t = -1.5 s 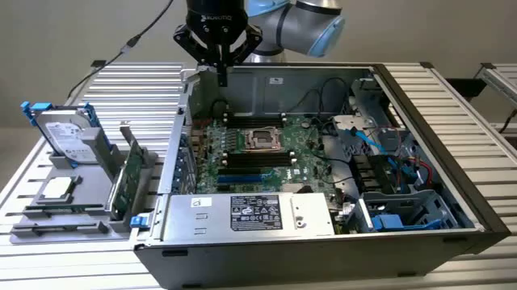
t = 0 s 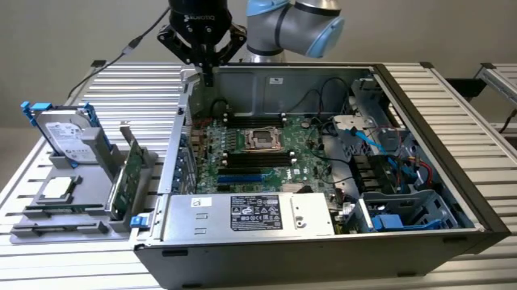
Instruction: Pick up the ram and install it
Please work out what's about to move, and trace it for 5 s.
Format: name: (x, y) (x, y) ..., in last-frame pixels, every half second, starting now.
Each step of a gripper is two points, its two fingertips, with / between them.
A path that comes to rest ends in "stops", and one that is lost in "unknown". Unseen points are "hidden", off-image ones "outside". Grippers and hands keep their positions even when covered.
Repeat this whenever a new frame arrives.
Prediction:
black two-finger gripper: (207, 86)/(212, 86) (193, 87)/(198, 87) (179, 89)/(185, 89) (164, 91)/(170, 91) (149, 93)/(155, 93) (134, 97)/(140, 96) (118, 100)/(124, 100) (103, 104)/(109, 103) (90, 108)/(96, 107) (79, 114)/(85, 112) (70, 120)/(76, 118)

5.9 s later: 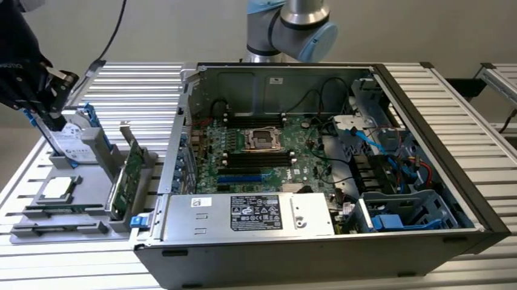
black two-finger gripper: (55, 130)/(61, 129) (49, 139)/(55, 137) (44, 147)/(49, 145) (38, 155)/(44, 153) (32, 163)/(38, 160) (29, 167)/(35, 165) (28, 169)/(34, 167) (26, 172)/(32, 169) (25, 174)/(31, 171) stops

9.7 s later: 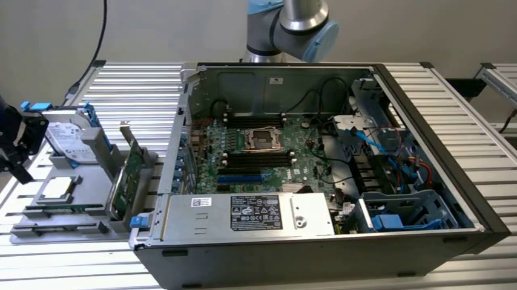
black two-finger gripper: (25, 184)/(30, 180) (26, 185)/(31, 182) (27, 187)/(32, 184) (29, 189)/(33, 185) (30, 191)/(34, 187) (31, 193)/(36, 188) (33, 195)/(37, 191) (34, 196)/(38, 192) stops

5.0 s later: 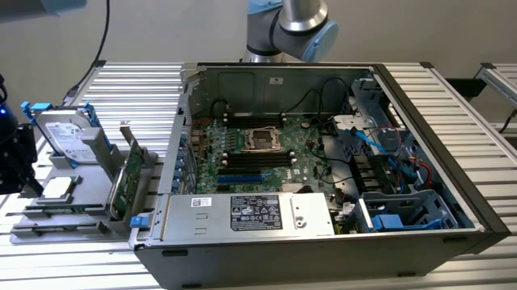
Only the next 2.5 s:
black two-finger gripper: (36, 197)/(40, 193) (35, 201)/(42, 188) (34, 203)/(43, 186) (36, 204)/(44, 187) (39, 207)/(47, 189) (40, 209)/(48, 191)

